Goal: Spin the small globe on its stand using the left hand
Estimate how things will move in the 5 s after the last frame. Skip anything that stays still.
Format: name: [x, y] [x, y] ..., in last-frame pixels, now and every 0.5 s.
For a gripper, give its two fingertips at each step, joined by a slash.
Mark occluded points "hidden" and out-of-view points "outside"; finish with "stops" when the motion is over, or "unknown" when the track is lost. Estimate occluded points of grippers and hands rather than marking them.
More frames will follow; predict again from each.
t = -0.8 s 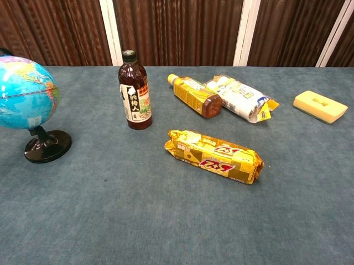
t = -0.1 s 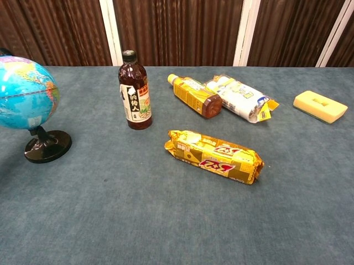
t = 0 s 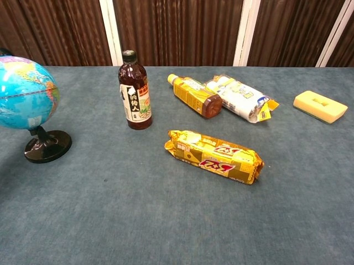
black robot gripper: outside [11, 82]/[0, 25] [10, 85]/[0, 26] [2, 84]/[0, 28] outside outside outside outside [10, 78]/[0, 21] [23, 87]/[6, 26] [4, 85]/[1, 27]

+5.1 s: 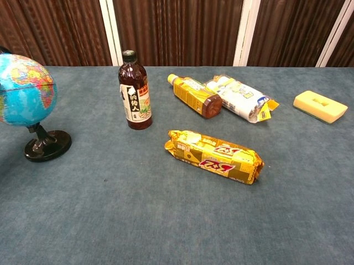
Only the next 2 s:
small globe on black stand: [27, 102] [31, 99] [34, 100] [34, 101] [29, 104]

